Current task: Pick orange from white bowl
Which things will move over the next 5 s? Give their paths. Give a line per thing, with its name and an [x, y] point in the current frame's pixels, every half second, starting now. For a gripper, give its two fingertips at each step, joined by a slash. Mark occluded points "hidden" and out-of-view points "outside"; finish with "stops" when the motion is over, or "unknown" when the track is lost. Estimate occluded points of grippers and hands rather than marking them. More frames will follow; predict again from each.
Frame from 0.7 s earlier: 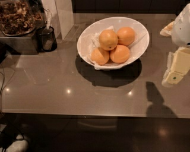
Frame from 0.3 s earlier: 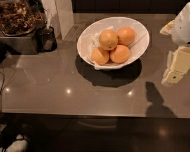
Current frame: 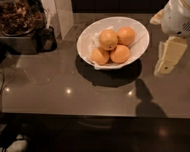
robot gripper: [151, 22]/[158, 75] [129, 5]/[142, 57] [119, 0]/[133, 49] [114, 0]/[128, 46] [109, 0]/[123, 42] [100, 12]/[113, 48] [97, 21]/[110, 53] [97, 26]/[111, 56] [98, 29]/[111, 56] [98, 33]/[109, 54] [99, 36]/[107, 53]

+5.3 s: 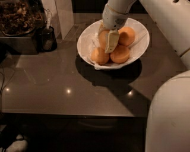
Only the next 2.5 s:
orange: [108, 40] [106, 39] [104, 38] [107, 41] [114, 47] [119, 51]
robot gripper: [99, 37]/[107, 53] [96, 35]/[105, 52] [93, 34]/[103, 50] [94, 36]/[105, 55] [100, 41]/[111, 62] [104, 45]/[115, 68]

